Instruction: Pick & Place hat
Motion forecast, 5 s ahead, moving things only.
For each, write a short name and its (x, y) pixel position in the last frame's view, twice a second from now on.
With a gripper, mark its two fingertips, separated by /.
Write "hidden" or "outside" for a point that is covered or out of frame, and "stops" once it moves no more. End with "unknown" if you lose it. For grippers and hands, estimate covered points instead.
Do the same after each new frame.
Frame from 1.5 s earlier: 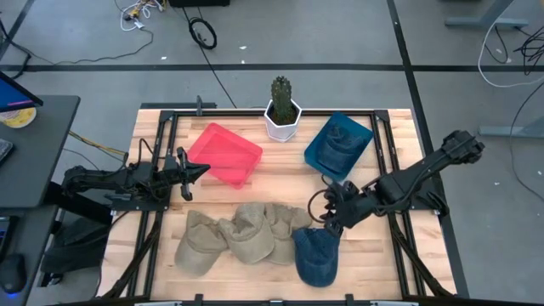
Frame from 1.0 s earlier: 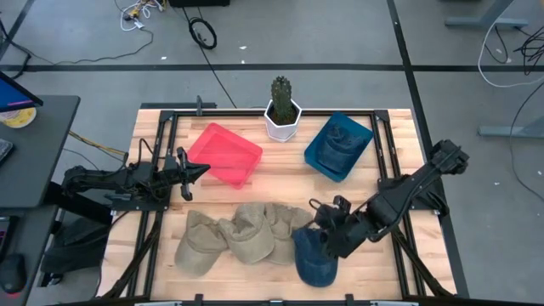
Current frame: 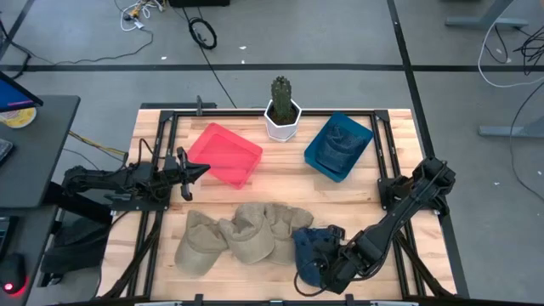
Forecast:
blue denim cap: (316, 256) (316, 256) (316, 256) (316, 256) (318, 254) (323, 236) (330, 209) (338, 164) (340, 148) (341, 143) (341, 142)
robot's right gripper: (317, 266)/(318, 254) (317, 264)/(319, 253) (311, 269)/(313, 258) (318, 265)/(319, 254) (321, 260)/(321, 259) (325, 251)/(325, 251) (328, 215)/(328, 215) (334, 172)/(334, 172) (336, 154)/(336, 154) (335, 145)/(335, 145) (335, 148)/(335, 148)

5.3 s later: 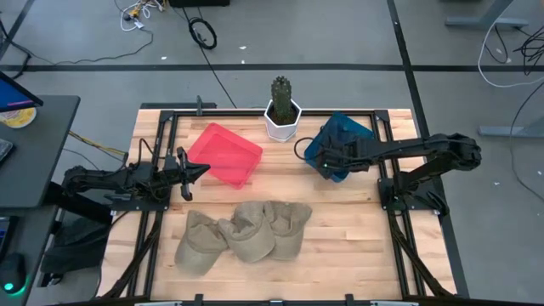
robot's right gripper: (331, 152)/(331, 152) (326, 151)/(326, 151) (325, 152)/(326, 151) (324, 154)/(327, 151) (314, 151)/(321, 143) (293, 145)/(301, 139) (282, 156)/(288, 149) (279, 182)/(283, 172) (284, 208)/(285, 196) (285, 236)/(285, 223) (287, 257)/(287, 243)

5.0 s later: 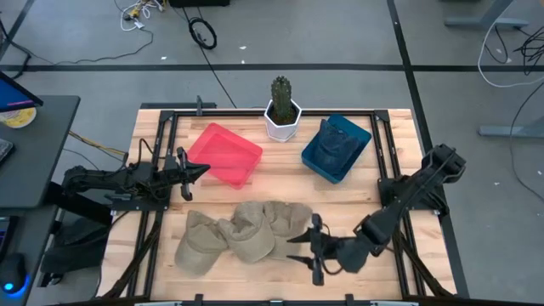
beige cap: (285, 229) (285, 229) (285, 229) (285, 229) (285, 229) (285, 229) (284, 226) (283, 224) (283, 223) (283, 221) (282, 211)
robot's right gripper: (287, 257)/(287, 243) (281, 277)/(282, 262) (288, 274)/(289, 261) (280, 271)/(282, 257) (285, 274)/(286, 261) (287, 266)/(286, 254) (283, 269)/(281, 258) (278, 261)/(277, 253) (276, 260)/(275, 251) (281, 249)/(280, 241) (289, 233)/(289, 233)

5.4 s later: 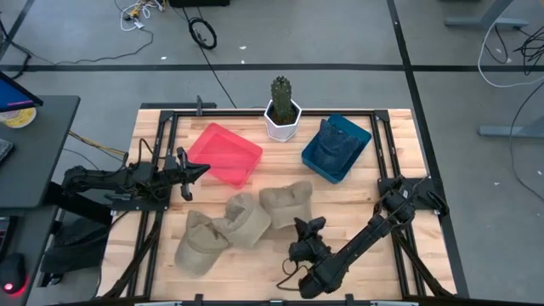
beige cap: (286, 205) (276, 193) (261, 194) (258, 194) (259, 188) (266, 189) (264, 184) (258, 184) (257, 186) (250, 182) (238, 173)
robot's left gripper: (210, 166)/(210, 166) (210, 166)/(210, 166) (210, 182)/(210, 182) (175, 192)/(173, 196) (172, 178)/(167, 190) (225, 172)/(225, 194) (247, 199)/(249, 211) (252, 191)/(256, 204) (257, 194)/(258, 201) (256, 194)/(256, 194) (243, 177)/(244, 177)
robot's right gripper: (295, 219)/(295, 219) (290, 202)/(290, 202) (277, 211)/(277, 211) (276, 213)/(276, 213) (275, 206)/(275, 206) (285, 204)/(285, 204) (284, 198)/(284, 198) (280, 201)/(280, 201) (281, 205)/(281, 205) (279, 207)/(280, 206) (277, 213)/(285, 203)

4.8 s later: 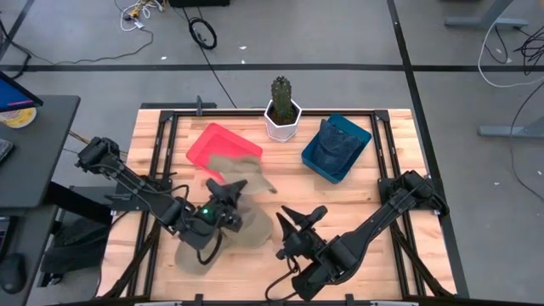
beige cap: (240, 173) (230, 161) (220, 148) (220, 147) (224, 150) (227, 155) (227, 158) stops
robot's left gripper: (246, 181)/(246, 182) (238, 162)/(238, 163) (223, 144)/(223, 144) (227, 139)/(227, 139) (233, 144)/(234, 147) (232, 154)/(233, 157) (233, 164)/(235, 176) (228, 167)/(231, 180) (227, 165)/(230, 176) (229, 177)/(231, 188) (224, 190)/(225, 202)
robot's right gripper: (277, 211)/(282, 206) (279, 211)/(288, 201) (280, 210)/(288, 201) (280, 210)/(288, 201) (280, 210)/(288, 201) (280, 210)/(287, 202) (280, 210)/(287, 202) (280, 210)/(287, 201) (279, 211)/(287, 202) (288, 199)/(295, 191) (311, 157)/(311, 156)

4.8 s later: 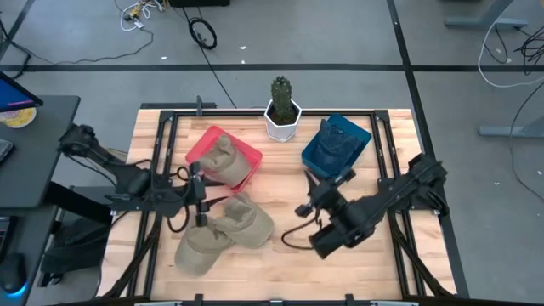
robot's left gripper: (226, 185)/(228, 197) (221, 194)/(222, 207) (216, 205)/(216, 217) (214, 205)/(214, 217) (213, 203)/(214, 216) (213, 203)/(214, 216) (213, 203)/(214, 216) (213, 203)/(214, 216) (220, 227)/(219, 241) (203, 252)/(198, 267) outside
robot's right gripper: (305, 171)/(308, 169) (318, 134)/(318, 133) (276, 136)/(276, 136) (318, 148)/(318, 148) (348, 155)/(348, 155) (357, 160)/(357, 160) (336, 174)/(336, 174) (334, 169)/(334, 169) stops

